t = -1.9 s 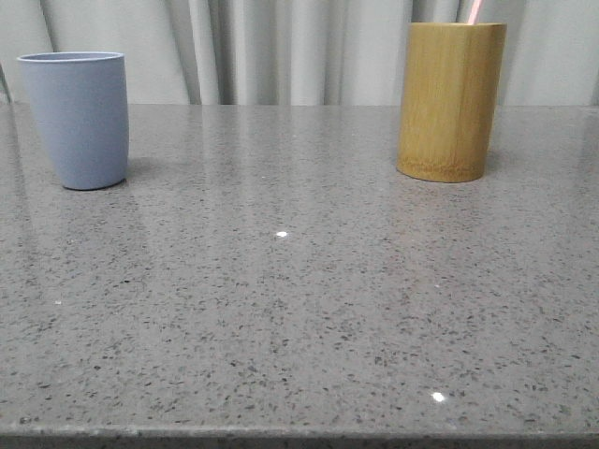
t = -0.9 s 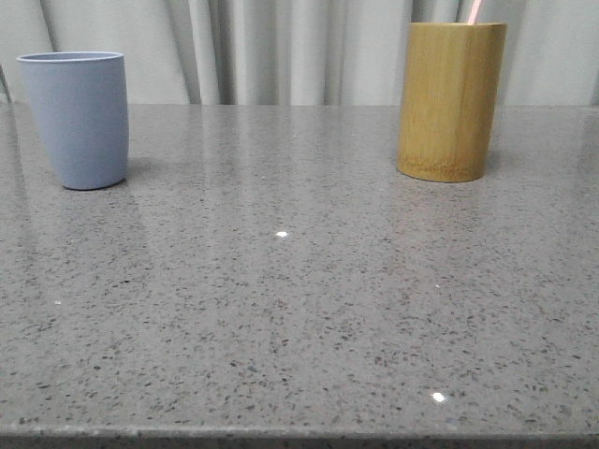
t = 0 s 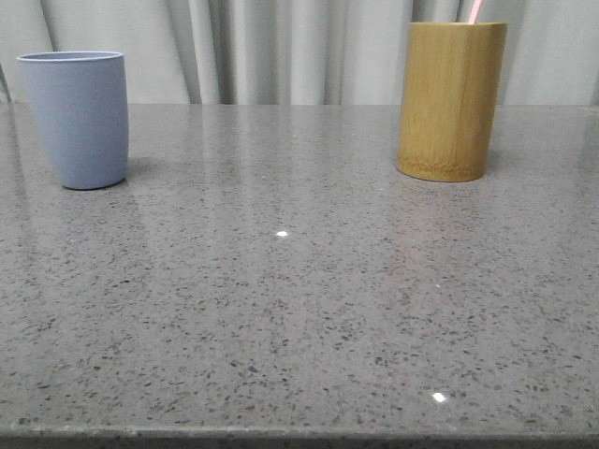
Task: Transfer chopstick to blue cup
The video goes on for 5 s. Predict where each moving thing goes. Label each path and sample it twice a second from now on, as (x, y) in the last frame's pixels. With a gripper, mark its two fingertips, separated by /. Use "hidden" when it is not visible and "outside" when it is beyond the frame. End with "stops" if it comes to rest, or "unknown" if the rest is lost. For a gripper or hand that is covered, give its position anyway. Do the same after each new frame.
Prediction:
blue cup: (81, 119) (81, 119) (81, 119) (81, 119) (81, 119) (81, 119) (79, 118) (90, 102) (185, 61) (281, 87) (296, 105)
left gripper: outside outside outside outside (0, 26)/(9, 20) (3, 53)/(27, 47) (9, 92)/(46, 85) (31, 86)/(51, 76) (129, 45)/(146, 36) (234, 78)/(250, 68) (253, 85)/(276, 79)

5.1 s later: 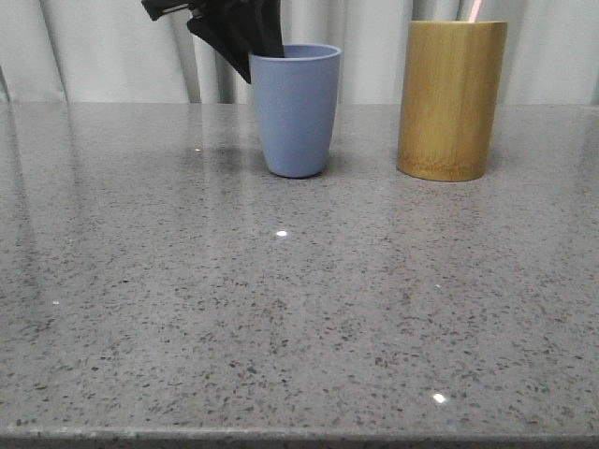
left gripper: (253, 85)/(278, 80) (256, 52)/(284, 50) outside outside outside outside outside outside outside outside outside

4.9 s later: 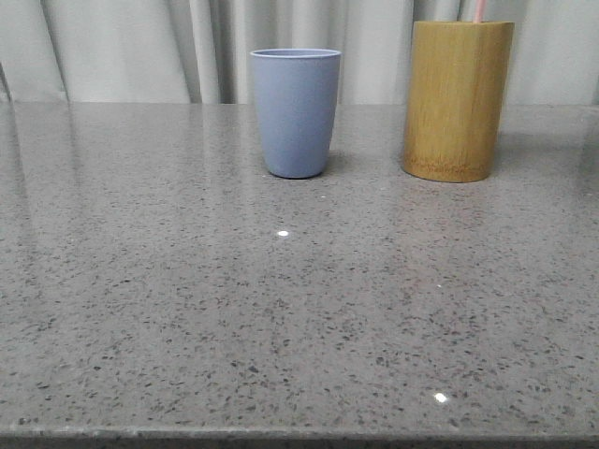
pink chopstick: (477, 22) (461, 9) hidden (306, 14) (317, 28) (309, 32) (300, 37) (295, 39) stops

